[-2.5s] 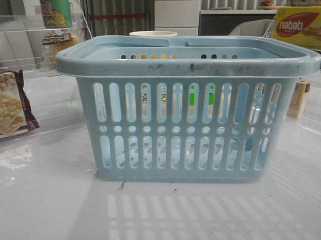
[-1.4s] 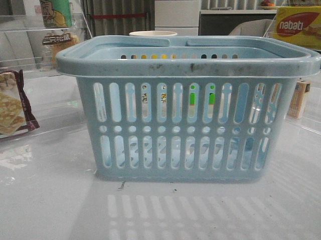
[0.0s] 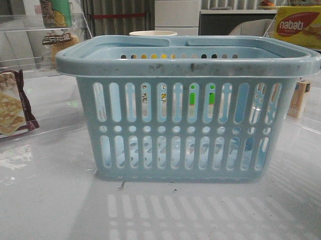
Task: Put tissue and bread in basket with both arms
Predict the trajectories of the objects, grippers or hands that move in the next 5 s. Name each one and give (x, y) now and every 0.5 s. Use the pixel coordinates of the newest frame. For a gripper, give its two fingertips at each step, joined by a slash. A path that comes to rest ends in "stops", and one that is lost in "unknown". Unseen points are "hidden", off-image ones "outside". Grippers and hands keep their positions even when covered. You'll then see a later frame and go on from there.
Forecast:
black tissue pack: hidden hidden hidden hidden hidden hidden hidden hidden (214, 130) (228, 120) (222, 132)

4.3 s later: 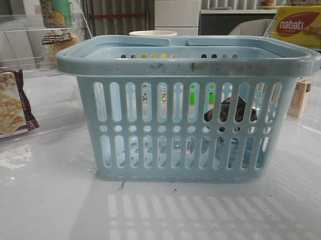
packaged bread: (60, 49) (60, 49) (60, 49) (58, 38) hidden (154, 125) stops
black tissue pack: (230, 116) (224, 128) (222, 133) stops
left gripper: outside (17, 34)/(55, 38) (33, 41)/(66, 43) (51, 34)/(72, 28) outside outside outside outside outside outside outside

